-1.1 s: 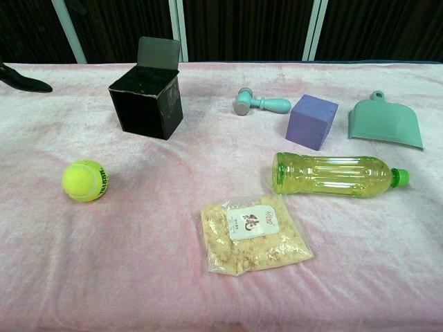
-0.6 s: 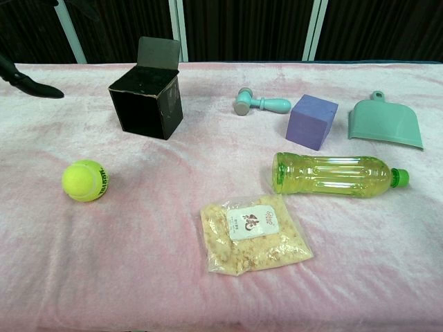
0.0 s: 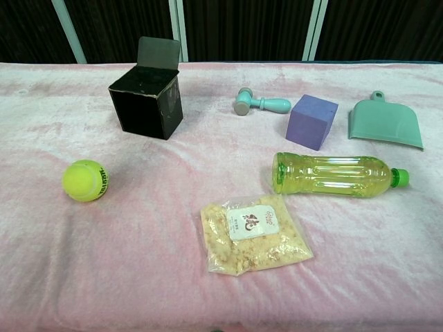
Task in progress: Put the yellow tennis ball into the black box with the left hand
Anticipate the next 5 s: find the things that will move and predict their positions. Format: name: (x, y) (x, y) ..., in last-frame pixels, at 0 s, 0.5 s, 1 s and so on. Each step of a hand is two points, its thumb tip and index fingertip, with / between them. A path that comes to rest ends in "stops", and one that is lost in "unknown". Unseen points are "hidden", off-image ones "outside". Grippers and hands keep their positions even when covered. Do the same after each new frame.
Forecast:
yellow tennis ball: (85, 181) (85, 181) (85, 181) (85, 181) (89, 178) (118, 152) (134, 128) (138, 117) (144, 109) stops
left robot hand: outside outside outside (30, 206)/(34, 221) (57, 206)/(62, 221) (95, 188)/(99, 199) (122, 158)/(125, 168) (141, 145)/(144, 154) (148, 137)/(150, 146) (146, 140)/(149, 146) (130, 152)/(139, 152)

